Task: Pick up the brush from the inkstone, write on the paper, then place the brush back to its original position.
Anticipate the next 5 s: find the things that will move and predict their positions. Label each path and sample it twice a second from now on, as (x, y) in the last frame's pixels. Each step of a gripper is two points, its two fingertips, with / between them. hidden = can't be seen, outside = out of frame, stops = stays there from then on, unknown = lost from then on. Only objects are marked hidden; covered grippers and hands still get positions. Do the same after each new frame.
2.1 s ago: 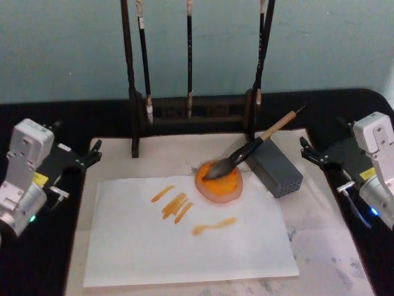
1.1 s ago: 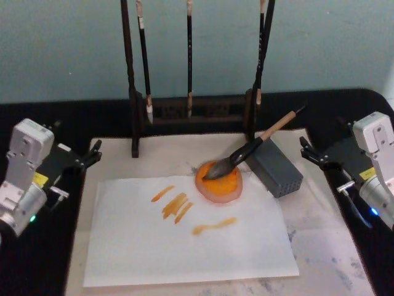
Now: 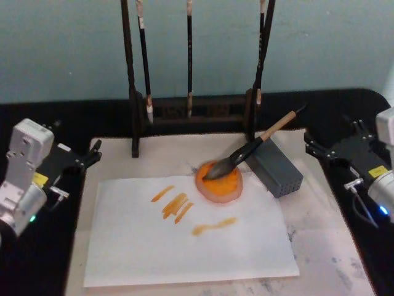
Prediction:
robot's right gripper: (306, 133)/(342, 115) (318, 122)/(348, 119) (309, 120)/(331, 127) (301, 115)/(319, 127) (294, 108)/(310, 121) (285, 106)/(301, 118) (276, 103)/(291, 115) (276, 103)/(291, 114) (277, 103)/(290, 113) (281, 106)/(287, 111) (283, 108)/(286, 110)

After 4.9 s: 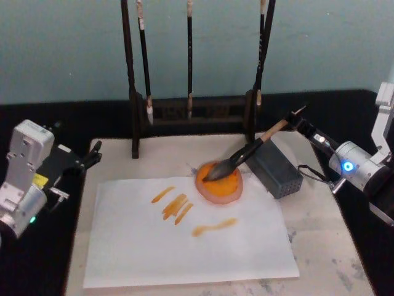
large calligraphy brush: (252, 147) (252, 142) (255, 134) (254, 127) (251, 120) (238, 117) (215, 134) (184, 149) (170, 165) (171, 173) (177, 169)
robot's right gripper: (283, 108)/(286, 110) (280, 102)/(283, 105) (276, 93)/(279, 95) (271, 84)/(275, 84) (260, 73)/(264, 71) (240, 68)/(244, 64) (208, 92)/(212, 86) (172, 108)/(176, 101) (152, 128)/(156, 121) (156, 140)/(159, 133) (165, 130)/(169, 123)

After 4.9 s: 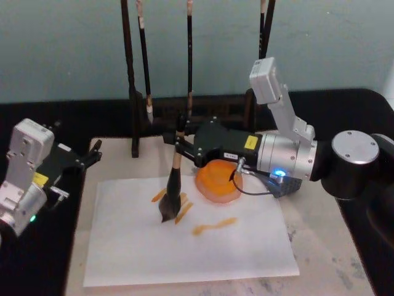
large calligraphy brush: (175, 170) (181, 164) (184, 160) (189, 151) (198, 140) (208, 129) (226, 121) (256, 116) (263, 115) (265, 122) (266, 130)
robot's right gripper: (164, 132)/(167, 126) (171, 126)/(175, 119) (176, 122)/(180, 116) (181, 116)/(185, 110) (172, 118)/(175, 111) (183, 103)/(187, 96) (231, 68)/(235, 64) (267, 64)/(272, 63) (280, 63)/(284, 63) (292, 71)/(294, 73) (294, 88)/(297, 91)

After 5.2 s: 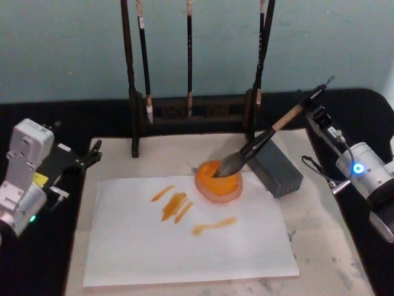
large calligraphy brush: (267, 133) (260, 142) (257, 146) (256, 147) (254, 148) stops
robot's right gripper: (299, 92)/(301, 96) (294, 100)/(296, 103) (290, 104)/(292, 108) (288, 105)/(290, 108) (288, 108)/(290, 112) (288, 112)/(290, 116) (288, 113)/(289, 117) (285, 108)/(290, 119) (284, 104)/(292, 124) (287, 109)/(296, 131) (294, 111)/(309, 131)

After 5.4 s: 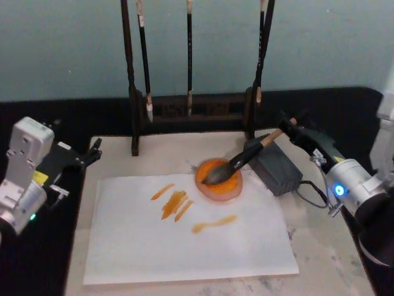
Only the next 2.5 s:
robot's right gripper: (282, 113)/(310, 122) (271, 111)/(305, 107) (266, 103)/(300, 97) stops

